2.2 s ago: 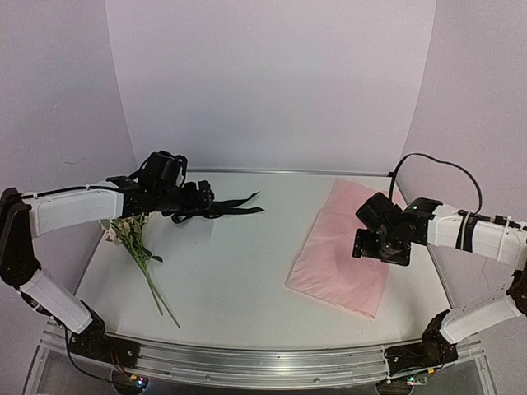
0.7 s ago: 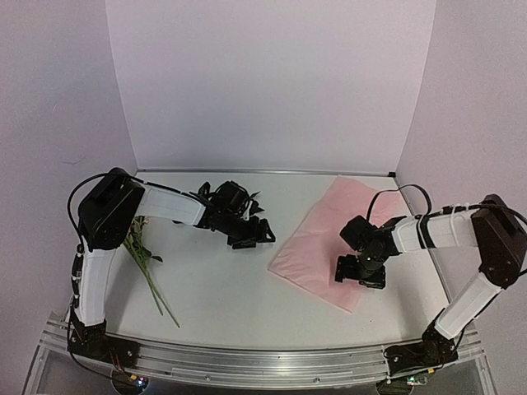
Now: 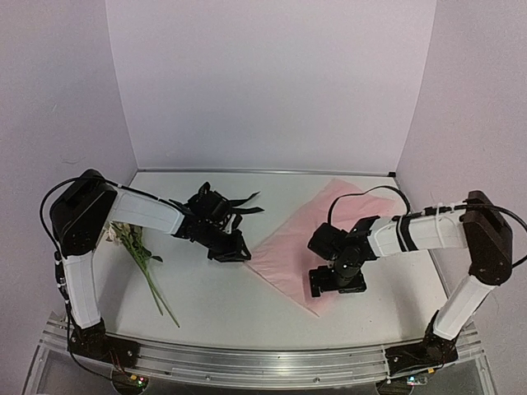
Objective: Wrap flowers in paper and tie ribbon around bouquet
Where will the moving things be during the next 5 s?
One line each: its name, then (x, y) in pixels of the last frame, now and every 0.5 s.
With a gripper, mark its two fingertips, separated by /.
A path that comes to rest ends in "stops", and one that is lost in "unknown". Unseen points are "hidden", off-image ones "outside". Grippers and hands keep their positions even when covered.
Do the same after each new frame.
pink wrapping paper: (321, 246) (320, 246) (320, 246) (320, 246) (322, 246) (326, 247) (323, 245) (314, 243) (286, 251) (278, 252) (271, 253)
left gripper: (246, 260)/(250, 258) (245, 258)/(250, 255) (229, 253)/(236, 249) (217, 251)/(226, 246) (218, 254)/(229, 248) (234, 254)/(249, 246) (258, 251)/(278, 245) (260, 253)/(286, 249) (242, 263)/(264, 263) (232, 263)/(251, 262) (221, 264)/(237, 260)
right gripper: (315, 296)/(340, 292) (300, 275)/(328, 270) (274, 281)/(294, 271) (256, 286)/(267, 276) (262, 285)/(270, 281) (297, 282)/(312, 282) (332, 270)/(358, 277) (326, 255)/(348, 267) (299, 265)/(324, 275) (270, 287)/(289, 298) (241, 310)/(255, 321)

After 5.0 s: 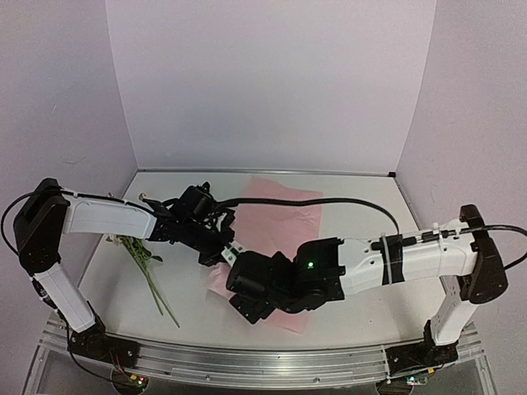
pink wrapping paper: (270, 253) (266, 256) (264, 258) (263, 259) (263, 259) (267, 256) (267, 256) (282, 252) (297, 249) (305, 246) (304, 246)
left gripper: (221, 264)/(236, 260) (218, 269)/(237, 265) (216, 270)/(237, 266) (215, 272)/(236, 267) (215, 273)/(237, 267) (212, 272)/(234, 259) (194, 279)/(213, 265) (228, 277)/(244, 267) (258, 275)/(272, 267) (252, 274)/(267, 267) (235, 270)/(250, 263)
right gripper: (239, 311)/(253, 323) (229, 322)/(249, 333) (222, 330)/(242, 339) (219, 332)/(237, 339) (220, 332)/(232, 337) (227, 313)/(233, 317) (260, 293)/(265, 297) (304, 286)/(310, 289) (344, 280)/(350, 284) (361, 286)/(368, 289) (360, 302)/(367, 305)

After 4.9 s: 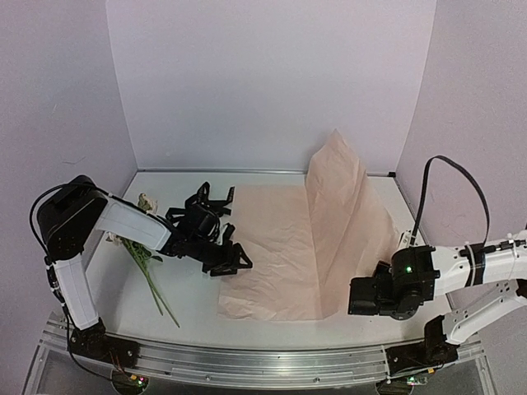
pink wrapping paper: (306, 246) (295, 247) (284, 248) (276, 248) (276, 248) (275, 248) (275, 248) (274, 249) (276, 252) stops
left gripper: (237, 273)/(252, 267) (225, 255)/(240, 249) (213, 238)/(228, 232) (205, 223)/(220, 218) (205, 219)/(221, 215) (203, 221)/(221, 216) (209, 232)/(231, 227) (228, 249)/(248, 245) (226, 251)/(246, 246) (193, 246)/(217, 235) (136, 250)/(165, 229)
right gripper: (363, 304)/(370, 307) (348, 297)/(357, 299) (333, 291)/(344, 290) (316, 292)/(330, 289) (300, 308)/(316, 306) (308, 302)/(329, 304) (334, 271)/(358, 286) (338, 263)/(351, 278) (344, 280)/(350, 286) (344, 279)/(357, 289) (344, 274)/(370, 287)

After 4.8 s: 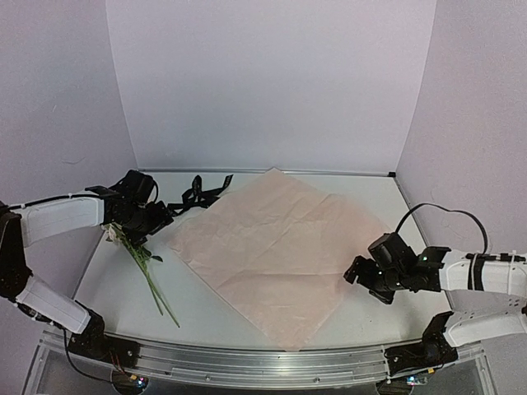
bunch of pink flowers: (140, 249) (140, 248) (142, 248) (139, 224) (201, 180) (253, 186) (264, 194) (268, 202) (272, 206) (273, 204) (276, 215)
left gripper: (147, 240)/(173, 221) (118, 266)/(150, 244) (128, 253)/(145, 245) (125, 226)/(140, 221) (186, 184)/(201, 180) (241, 188)/(253, 184) (254, 197)/(265, 192) (259, 205)/(270, 201) (263, 210)/(274, 205) (260, 209)/(275, 199) (257, 213)/(277, 197)
right gripper: (346, 278)/(370, 292) (341, 267)/(370, 279) (338, 267)/(366, 276) (334, 267)/(363, 274) (331, 264)/(360, 270) (332, 261)/(361, 267) (316, 256)/(342, 259) (297, 250)/(321, 250) (284, 245)/(306, 243) (287, 245)/(310, 243) (289, 246)/(314, 245)

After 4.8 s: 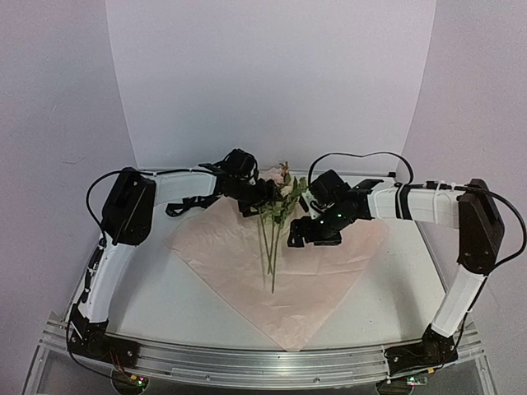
pink wrapping paper: (278, 253) (278, 253) (278, 253) (275, 253) (271, 253) (269, 253) stops
bunch of pink flowers: (278, 211) (273, 221) (272, 221) (266, 221) (263, 221) (263, 219) (266, 217) (268, 214) (271, 212) (268, 210) (267, 210)
left gripper: (258, 214)/(278, 196) (255, 214)/(274, 202) (227, 236)/(242, 225) (202, 252)/(213, 242) (198, 252)/(209, 241) (194, 253)/(205, 243) (193, 253)/(204, 243) (193, 253)/(203, 243) (192, 253)/(202, 243) stops
right gripper: (290, 246)/(315, 244) (286, 246)/(312, 247) (268, 247)/(293, 247) (251, 250)/(274, 250) (242, 253)/(263, 253) (246, 255)/(257, 255) (257, 245)/(267, 246) (267, 235)/(277, 237) (276, 225)/(286, 228) (274, 222)/(284, 225) (275, 227)/(295, 230)

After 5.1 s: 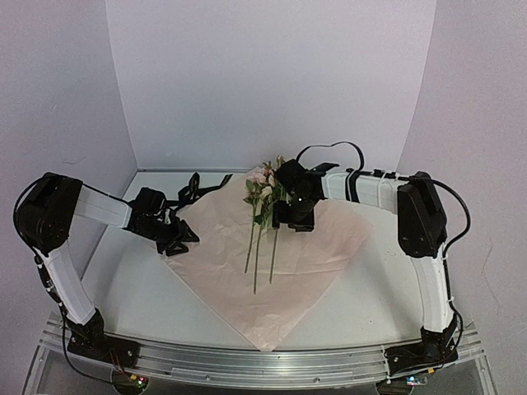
bunch of pink flowers: (267, 210) (270, 210) (276, 213) stops
left gripper: (189, 251)/(199, 240) (190, 250)/(202, 239) (199, 254)/(214, 244) (208, 254)/(224, 247) (214, 262)/(229, 257) (231, 285)/(245, 279) (234, 319)/(252, 311) (237, 338)/(257, 327) (243, 324)/(263, 311) (258, 305)/(278, 294) (260, 270)/(279, 264)
right gripper: (275, 227)/(296, 230) (281, 277)/(300, 276) (297, 294)/(322, 304) (295, 290)/(316, 305) (297, 293)/(306, 300) (296, 288)/(302, 293) (296, 278)/(302, 284) (297, 271)/(302, 278) (300, 269)/(308, 279) (312, 262)/(331, 280) (305, 233)/(326, 243)

